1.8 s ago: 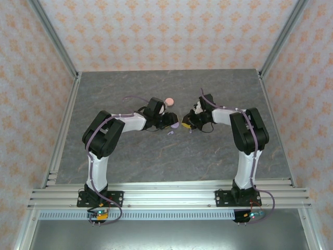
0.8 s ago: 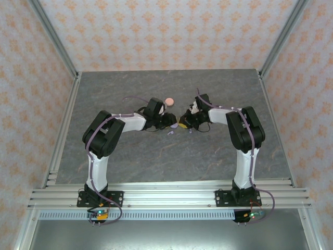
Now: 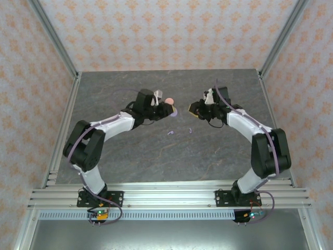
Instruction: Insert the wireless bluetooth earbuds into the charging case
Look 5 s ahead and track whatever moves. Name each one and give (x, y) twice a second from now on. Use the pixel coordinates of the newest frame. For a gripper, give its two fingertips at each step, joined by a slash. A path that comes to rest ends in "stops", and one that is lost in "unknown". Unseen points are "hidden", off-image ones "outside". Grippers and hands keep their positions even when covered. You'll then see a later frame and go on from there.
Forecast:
purple charging case: (173, 112) (174, 96) (175, 97) (175, 97) (175, 96) (175, 96) (175, 97) (175, 100) (176, 104) (176, 109) (178, 109)
robot's left gripper: (171, 112)/(174, 110) (172, 95)/(174, 94) (176, 95)/(177, 95) (176, 95)/(177, 95) (172, 97)/(176, 97) (170, 99)/(174, 100) (172, 100)/(175, 101) (173, 101)/(174, 101) (173, 107)/(175, 108) (174, 111)/(175, 112) (176, 112)/(177, 113)
robot's right gripper: (189, 110)/(191, 112) (185, 101)/(189, 103) (178, 100)/(181, 101) (178, 100)/(179, 100) (177, 100)/(179, 100) (178, 99)/(179, 99) (177, 100)/(178, 100) (177, 101)/(178, 101) (180, 106)/(184, 105) (179, 107)/(183, 106) (179, 107)/(181, 107)

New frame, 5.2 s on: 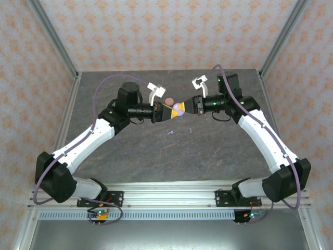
purple charging case: (178, 109) (178, 111) (178, 111) (178, 113) (178, 115) (177, 116) (177, 118) (177, 119) (176, 122) (170, 128) (168, 128)
robot's left gripper: (176, 112)/(177, 113) (176, 112)/(179, 115) (177, 113)/(179, 115) (177, 113)/(178, 115) (178, 117)/(179, 119) (178, 116)/(179, 118) (178, 117)/(179, 119) (179, 120)/(180, 122) (175, 124)/(176, 126) (170, 129)/(171, 132) (167, 130)/(169, 132)
robot's right gripper: (179, 107)/(181, 107) (179, 109)/(180, 109) (179, 109)/(180, 109) (180, 109)/(184, 108) (182, 112)/(187, 110) (181, 115)/(187, 113) (181, 113)/(188, 111) (183, 108)/(192, 107) (193, 115)/(203, 116) (191, 128)/(197, 129) (191, 123)/(192, 123)

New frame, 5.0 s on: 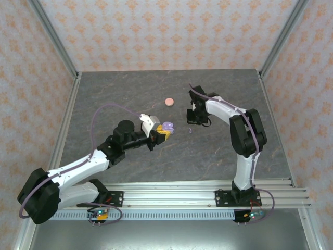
robot's right gripper: (191, 123)/(193, 123) (192, 127)/(193, 127) (185, 129)/(186, 129) (184, 130)/(185, 130) (188, 138)/(189, 138) (191, 135)/(192, 135) (191, 129)/(192, 129) (188, 126)/(193, 126) (185, 128)/(191, 126) stops

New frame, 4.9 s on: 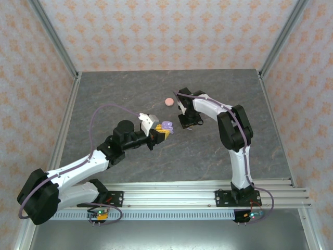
purple charging case: (167, 127) (166, 127) (166, 127) (166, 127) (169, 126) (171, 122) (174, 119) (176, 117) stops
purple earbud: (189, 129) (191, 128) (193, 128) (193, 128) (190, 123) (187, 112) (182, 107) (177, 110) (176, 111) stops
robot's left gripper: (166, 129)/(168, 131) (166, 129)/(168, 131) (166, 129)/(168, 131) (166, 129)/(168, 131) (169, 128)/(171, 130) (171, 122)/(173, 124) (175, 120)/(177, 121) (176, 119)/(178, 120) stops
robot's right gripper: (186, 127)/(189, 126) (189, 126)/(191, 126) (189, 128)/(194, 126) (191, 127)/(193, 127) (190, 126)/(191, 126) (187, 108)/(188, 109) (181, 104)/(182, 104) (177, 106)/(178, 106) (176, 107)/(177, 107) stops

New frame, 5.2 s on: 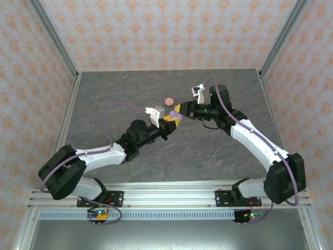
purple charging case: (175, 116) (175, 116) (174, 116) (173, 116) (168, 115) (162, 118) (157, 121) (156, 122) stops
purple earbud: (176, 113) (176, 113) (176, 114) (175, 115) (171, 114) (165, 117) (159, 120) (158, 121) stops
robot's left gripper: (175, 117)/(177, 119) (175, 117)/(177, 118) (174, 117)/(176, 119) (173, 117)/(176, 119) (168, 117)/(170, 118) (162, 121)/(164, 123) (156, 123)/(159, 124) (156, 124)/(158, 125) stops
robot's right gripper: (176, 110)/(177, 110) (176, 110)/(177, 110) (176, 111)/(177, 112) (175, 115)/(180, 116) (182, 111)/(189, 113) (179, 121)/(185, 123) (168, 136)/(173, 136) (172, 142)/(175, 142) (175, 143)/(177, 143) (173, 134)/(175, 134) (173, 131)/(174, 131)

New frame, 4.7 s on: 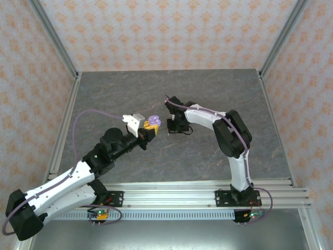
purple charging case: (154, 122) (152, 121) (152, 121) (152, 122) (152, 122) (151, 123) (151, 123) (155, 126) (162, 129) (170, 128) (178, 126)
purple earbud: (157, 121) (155, 120) (155, 120) (155, 121) (155, 121) (154, 121) (154, 122) (157, 124) (164, 128) (172, 127) (181, 125)
purple earbud: (169, 133) (169, 133) (169, 133) (169, 133) (169, 133) (169, 133) (170, 133) (173, 132) (181, 124) (184, 116) (183, 113)
robot's left gripper: (154, 124)/(156, 126) (153, 123)/(155, 125) (152, 123)/(155, 125) (152, 124)/(154, 125) (152, 124)/(154, 126) (151, 124)/(154, 126) (151, 125)/(153, 127) (154, 128)/(157, 129) (161, 132)/(163, 133) (169, 129)/(171, 131) (178, 127)/(180, 129)
robot's right gripper: (173, 132)/(174, 132) (172, 130)/(174, 129) (167, 129)/(174, 130) (167, 130)/(173, 130) (168, 131)/(172, 131) (168, 131)/(172, 131) (169, 131)/(172, 131) (174, 130)/(177, 131) (183, 122)/(186, 124) (185, 114)/(188, 115) (184, 110)/(186, 111)

